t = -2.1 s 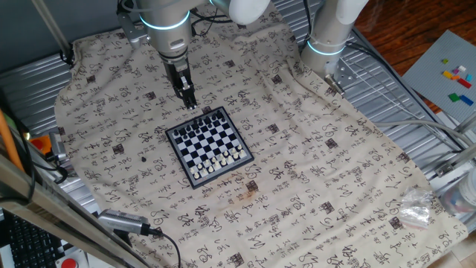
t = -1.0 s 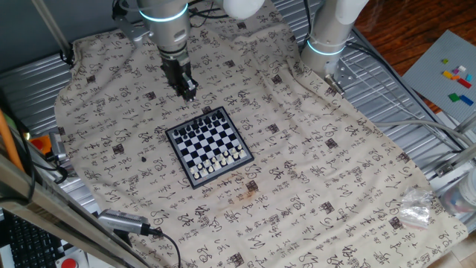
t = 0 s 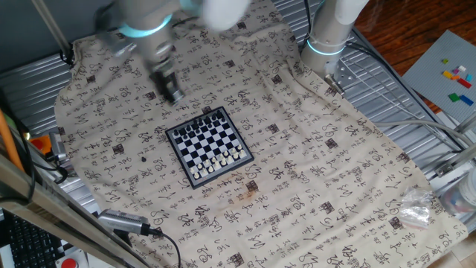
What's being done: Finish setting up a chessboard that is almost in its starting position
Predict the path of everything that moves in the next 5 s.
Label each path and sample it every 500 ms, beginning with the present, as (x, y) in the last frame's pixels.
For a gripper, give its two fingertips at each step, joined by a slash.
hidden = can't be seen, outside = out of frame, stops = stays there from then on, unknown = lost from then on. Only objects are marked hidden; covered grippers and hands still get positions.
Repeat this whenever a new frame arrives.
gripper: (169, 110)/(169, 110) (150, 134)/(150, 134) (146, 145)/(146, 145) (145, 147)/(145, 147) (145, 146)/(145, 146) (145, 147)/(145, 147) (145, 147)/(145, 147) (146, 145)/(146, 145) (145, 147)/(145, 147) (144, 153)/(141, 149) (144, 157)/(140, 153)

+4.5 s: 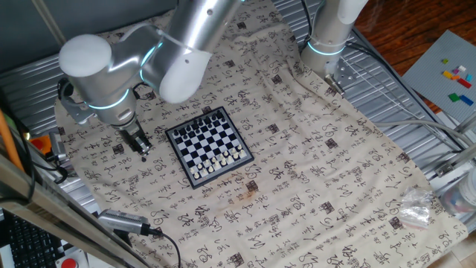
black chess pawn: (144, 159) (144, 159) (144, 159) (144, 159) (144, 159) (144, 159) (144, 159) (144, 159) (142, 153) (143, 148) (158, 141)
gripper: (144, 153)/(141, 149) (144, 157)/(140, 153) (144, 158)/(140, 154) (145, 160)/(141, 156) (144, 159)/(143, 157) (144, 159)/(142, 157) (144, 159)/(142, 157) (144, 159)/(142, 157) (143, 156)/(142, 155) (144, 145)/(143, 145) (161, 137)/(160, 136)

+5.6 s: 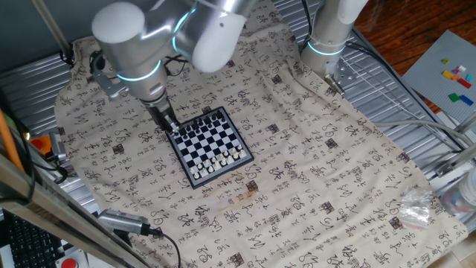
black chess pawn: (175, 134) (173, 136) (173, 136) (187, 127) (201, 118) (203, 119) (205, 121) (206, 122) stops
gripper: (172, 133)/(171, 132) (172, 133)/(171, 132) (171, 134)/(170, 133) (187, 121)/(186, 120) (200, 117)/(199, 116) (201, 123)/(201, 122) (203, 123)/(202, 123) (204, 123)/(203, 123) stops

